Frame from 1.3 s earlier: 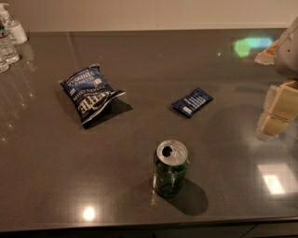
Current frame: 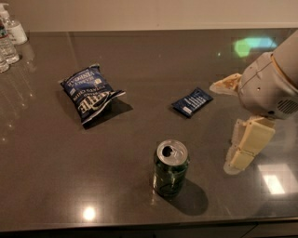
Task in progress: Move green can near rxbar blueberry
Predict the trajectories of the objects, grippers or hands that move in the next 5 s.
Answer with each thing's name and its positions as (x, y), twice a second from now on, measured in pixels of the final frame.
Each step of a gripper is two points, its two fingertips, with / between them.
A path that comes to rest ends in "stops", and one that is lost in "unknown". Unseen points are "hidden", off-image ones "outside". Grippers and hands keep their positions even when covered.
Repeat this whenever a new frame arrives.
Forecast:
green soda can: (170, 168) (170, 168) (170, 168) (170, 168) (170, 168) (171, 165) (178, 152) (191, 125) (204, 102) (211, 96) (214, 96)
robot gripper: (210, 88)/(228, 172) (195, 101)/(216, 186) (179, 113)/(203, 201) (166, 122)/(193, 212) (161, 131)/(181, 206) (161, 138)/(170, 186) (169, 129)/(173, 165) (186, 103)/(185, 134) (202, 80)/(197, 108) (210, 76)/(204, 101) (214, 76)/(207, 99)

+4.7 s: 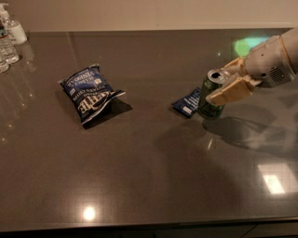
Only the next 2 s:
green soda can: (213, 94) (214, 96) (214, 98) (215, 99) (217, 99)
robot gripper: (213, 74)/(207, 99) (214, 76)/(207, 100) (215, 79)/(208, 101) (216, 78)/(209, 106) (219, 73)/(211, 117)

